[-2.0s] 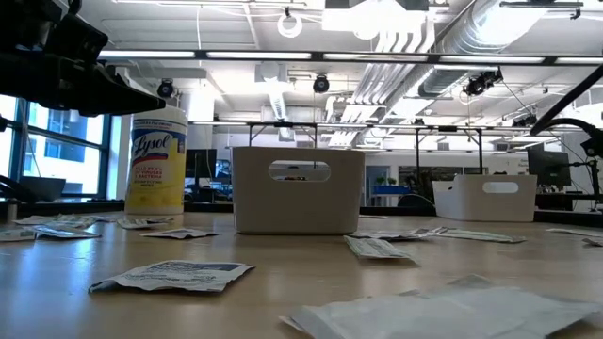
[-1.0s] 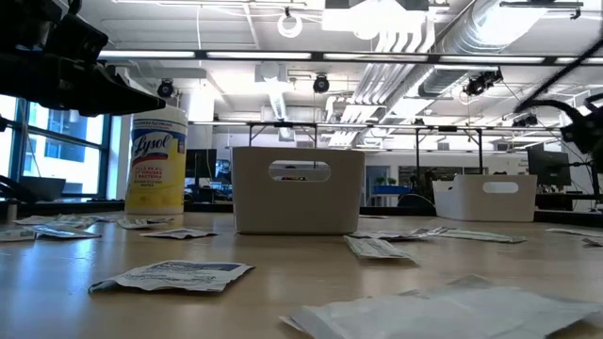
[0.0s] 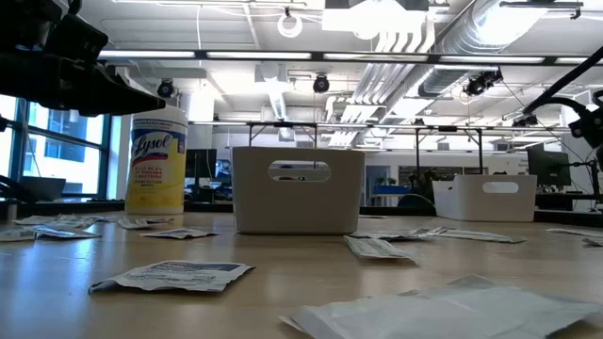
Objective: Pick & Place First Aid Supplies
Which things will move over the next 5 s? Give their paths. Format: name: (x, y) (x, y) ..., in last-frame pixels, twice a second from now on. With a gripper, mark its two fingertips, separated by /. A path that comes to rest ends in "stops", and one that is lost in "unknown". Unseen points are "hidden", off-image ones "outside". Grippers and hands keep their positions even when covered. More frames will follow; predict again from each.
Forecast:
robot's right gripper: outside outside outside outside outside outside outside (559, 194)/(559, 194) (573, 215)/(586, 216) (591, 238)/outside (593, 226)/(601, 224)

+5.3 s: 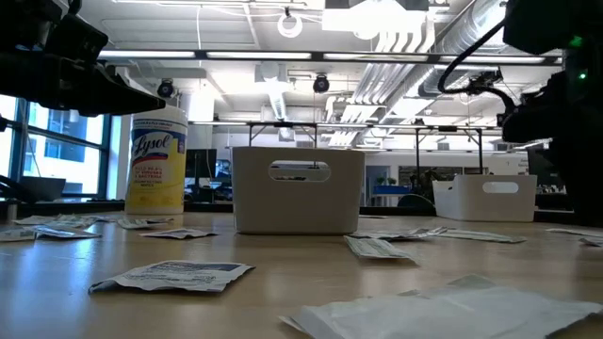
small white first aid packet: (597, 242) (596, 239) (594, 236) hidden (494, 156) (481, 167) hidden hidden hidden hidden hidden
robot's right gripper: (590, 226)/outside (601, 245)/outside outside outside (502, 151)/(502, 151) (449, 147)/(449, 147) (461, 191)/(461, 191) (459, 187)/(464, 184) (415, 139)/(427, 138) (437, 121)/(443, 126) outside

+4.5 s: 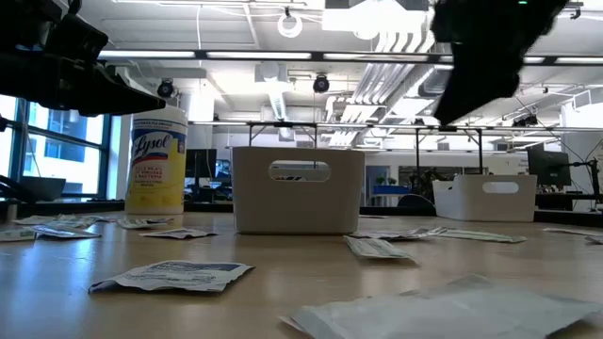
small white first aid packet: (599, 240) (599, 240) (599, 240) (599, 240) (599, 240) (599, 240) hidden (404, 83) hidden hidden hidden
robot's right gripper: (437, 121)/(443, 126) outside outside outside outside outside outside (398, 70)/(398, 70) (286, 145)/(286, 145) (293, 166)/(297, 164) (428, 101)/(416, 100)

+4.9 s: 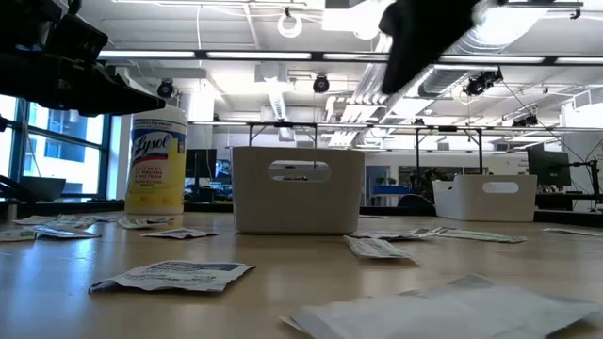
flat white first aid packet: (386, 235) (386, 235) (385, 235) (382, 234) (376, 234) (415, 235) (416, 235) (416, 235) (411, 206) (406, 177) (337, 136)
robot's right gripper: (394, 95)/(388, 96) (447, 204)/(425, 189) (419, 231)/(403, 218) (408, 235)/(395, 226) (408, 253)/(401, 249) (442, 231)/(442, 231) (434, 192)/(428, 190) (441, 229)/(417, 217) (440, 246)/(435, 244) (439, 212)/(438, 212) (316, 61)/(316, 61)

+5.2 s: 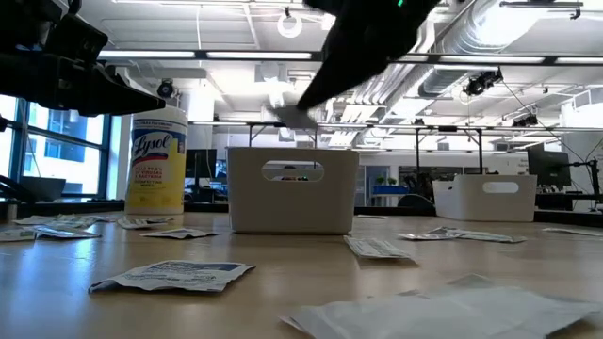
flat white first aid packet: (292, 117) (293, 171) hidden hidden hidden hidden hidden hidden hidden hidden hidden
robot's right gripper: (300, 108)/(300, 108) (306, 154)/(306, 154) (375, 97)/(370, 103) outside outside outside (514, 174)/(514, 174) (283, 30)/(283, 30) (282, 159)/(282, 159) (296, 137)/(300, 139) (509, 89)/(491, 106)

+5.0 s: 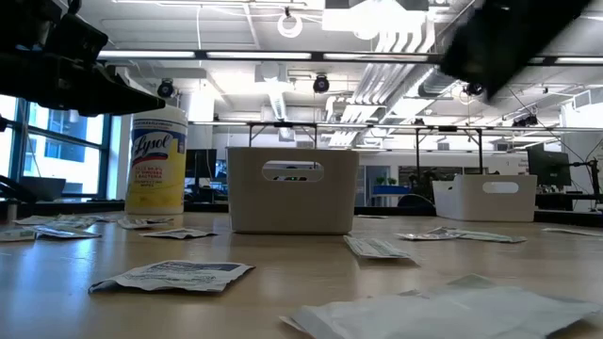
small white first aid packet: hidden hidden hidden hidden hidden hidden hidden (285, 143) (295, 173) hidden hidden
robot's right gripper: (509, 89)/(491, 106) outside outside outside outside outside (366, 76)/(366, 76) (286, 120)/(286, 120) (296, 167)/(297, 166) (296, 102)/(298, 103) (409, 116)/(388, 125)

